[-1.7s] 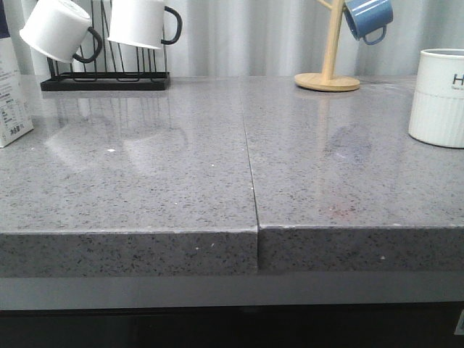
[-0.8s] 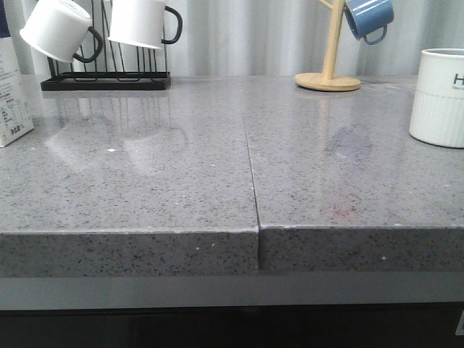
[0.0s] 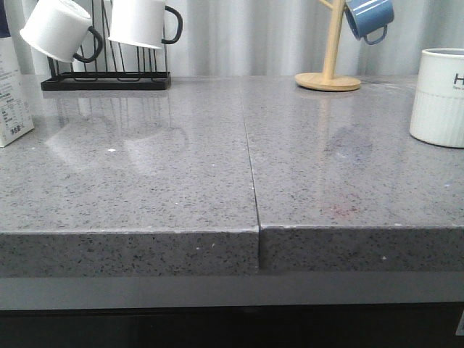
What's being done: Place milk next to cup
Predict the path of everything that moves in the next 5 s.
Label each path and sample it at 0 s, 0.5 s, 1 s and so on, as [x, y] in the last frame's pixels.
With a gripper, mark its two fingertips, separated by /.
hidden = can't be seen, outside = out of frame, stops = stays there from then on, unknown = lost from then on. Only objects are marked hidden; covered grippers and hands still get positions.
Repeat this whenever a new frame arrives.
white HOME mug: [450, 98] [453, 97] [456, 96] [442, 89] [356, 61] [270, 81] [262, 95] stops
robot's right gripper: outside outside outside outside [413, 43]/[416, 43] [304, 86]/[308, 86] [296, 96]/[313, 96] [305, 94]/[333, 94] [430, 20]/[462, 24] outside outside

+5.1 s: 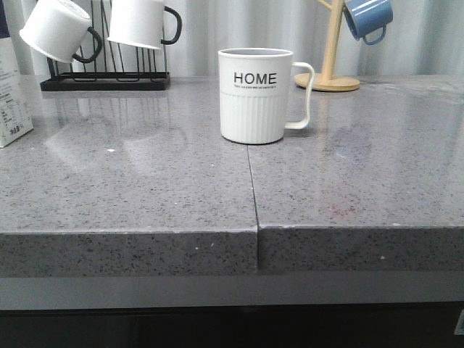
blue and white milk carton: [1, 75] [1, 75] [1, 75] [1, 75] [1, 75] [1, 75] [1, 76] [0, 76] [7, 70] [18, 59] [103, 38]

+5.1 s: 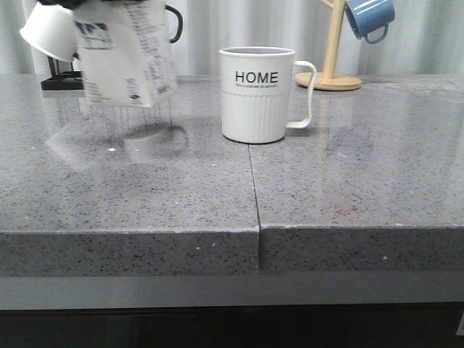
blue and white milk carton: [123, 36] [154, 44] [173, 61] [174, 66] stops
robot's left gripper: outside outside [156, 2]/outside [156, 12]/outside [137, 5]/outside outside outside stops

